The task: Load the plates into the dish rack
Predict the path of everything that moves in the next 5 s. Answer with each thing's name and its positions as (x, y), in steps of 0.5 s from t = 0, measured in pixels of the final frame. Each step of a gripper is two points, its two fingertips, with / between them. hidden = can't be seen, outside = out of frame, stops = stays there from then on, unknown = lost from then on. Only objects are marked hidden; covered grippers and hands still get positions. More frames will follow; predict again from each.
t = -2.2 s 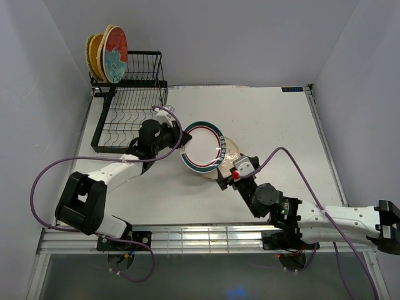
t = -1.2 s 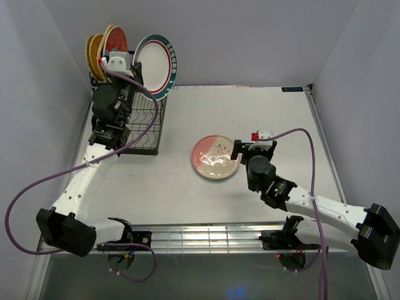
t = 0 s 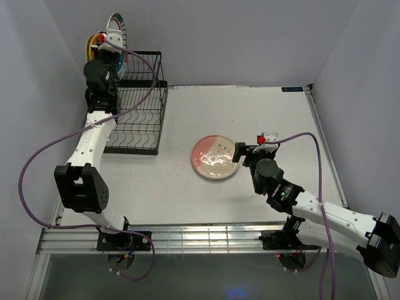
white plate with green and red rim: (116, 43) (121, 48) (122, 49) (122, 50) (123, 53) (123, 55) stops
robot's left gripper: (104, 37)/(106, 38) (110, 42)/(112, 42) (113, 43)/(115, 44) (111, 44)/(112, 44) (112, 47)/(114, 47) (110, 49)/(129, 52) (99, 46)/(123, 48) (147, 85)/(168, 88) (158, 113)/(177, 117) (149, 109)/(169, 110) (166, 120)/(184, 124)
robot's right gripper: (237, 142)/(259, 142) (237, 142)/(259, 142) (237, 143)/(258, 142) (236, 143)/(258, 142) (235, 143)/(257, 143) (235, 144)/(257, 143) (232, 146)/(253, 144) (227, 148)/(247, 145) (223, 151)/(243, 146) (205, 162)/(222, 152) (216, 153)/(235, 149)

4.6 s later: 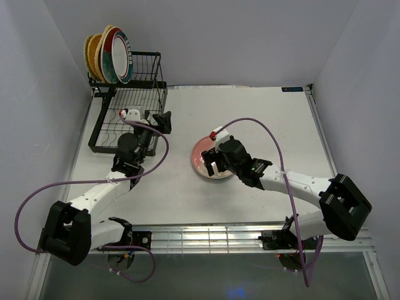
robot's left gripper: (149, 110)/(169, 111) (169, 122)/(186, 126) (180, 129)/(196, 135) (182, 134)/(198, 140) (183, 136)/(198, 141) (183, 136)/(198, 141) stops
robot's right gripper: (205, 163)/(222, 153) (218, 152)/(237, 148) (225, 153)/(243, 153) (224, 154)/(241, 155) (226, 156)/(242, 158) (231, 158)/(237, 159) (233, 159)/(233, 159) (236, 156)/(236, 156) (242, 156)/(242, 156) (240, 154)/(248, 156) (240, 144)/(258, 146)

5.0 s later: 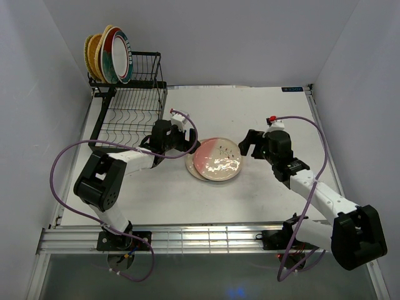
robot's left gripper: (186, 137)/(200, 144) (186, 137)/(200, 144) (186, 137)/(200, 144) (186, 137)/(200, 144) (186, 135)/(200, 142) (188, 136)/(202, 143) (183, 131)/(195, 137) (190, 135)/(197, 142) (195, 135)/(200, 141) (200, 139)/(203, 143) (200, 139)/(201, 141)
robot's right gripper: (240, 144)/(258, 146) (234, 153)/(250, 157) (232, 153)/(247, 158) (228, 157)/(240, 163) (230, 162)/(233, 164) (230, 156)/(231, 157) (233, 154)/(234, 155) stops

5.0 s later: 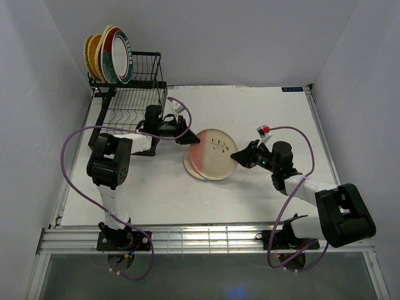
pink and cream plate: (214, 154) (214, 155) (214, 156) (217, 159) (215, 162) (209, 159) (209, 159) (210, 163) (211, 168) (208, 160) (207, 141)
robot's left gripper: (200, 139)/(201, 141) (199, 139)/(200, 141) (199, 140)/(200, 141) (202, 143)/(203, 144) (201, 144)/(201, 144) (197, 141)/(197, 142) (197, 142)/(197, 144) (200, 145)/(200, 146) (201, 148)/(201, 149) (199, 145)/(199, 145) (196, 129)/(196, 129)
robot's right gripper: (231, 154)/(233, 154) (231, 155)/(233, 154) (231, 155)/(234, 154) (230, 156)/(236, 156) (229, 155)/(238, 154) (229, 154)/(229, 154) (228, 154)/(230, 153) (228, 154)/(229, 154) (226, 155)/(232, 152) (226, 153)/(234, 149) (247, 147)/(258, 146)

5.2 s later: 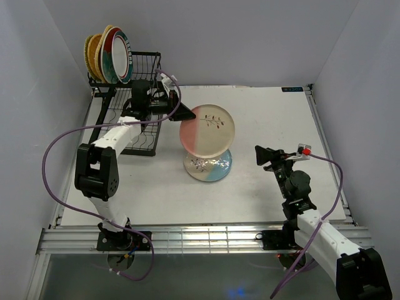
pink and cream plate: (207, 131) (197, 106) (173, 65) (144, 43) (119, 32) (116, 43) (121, 48) (123, 51) (128, 51) (130, 51) (133, 52)
robot's left gripper: (195, 115)/(196, 116) (185, 93)/(186, 93) (158, 51)/(161, 52) (125, 30)/(128, 30) (92, 20)/(96, 20) (100, 37)/(103, 37) (102, 36)/(105, 36) (106, 41)/(109, 41) (113, 40)/(116, 40) (117, 39)/(120, 40) (122, 41)/(125, 41)
robot's right gripper: (257, 145)/(267, 148) (259, 149)/(268, 154) (258, 151)/(267, 155) stops

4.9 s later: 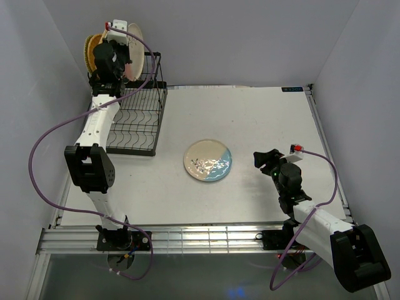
robot's left gripper: (122, 41)/(125, 41) (121, 39)/(124, 39) (122, 38)/(125, 39) (120, 37)/(123, 38) (120, 41)/(123, 42) (121, 43)/(124, 44) (112, 30)/(129, 32) (112, 41)/(134, 43) (153, 100)/(169, 104) (168, 119)/(183, 124) (171, 126)/(186, 131)
robot's right gripper: (255, 152)/(264, 156) (255, 153)/(264, 157) (255, 153)/(263, 157) (255, 152)/(263, 156) (255, 152)/(263, 156) (255, 152)/(263, 156) (255, 153)/(263, 156) (248, 148)/(257, 152) (237, 155)/(246, 158) (233, 157)/(241, 160) (228, 160)/(236, 162)

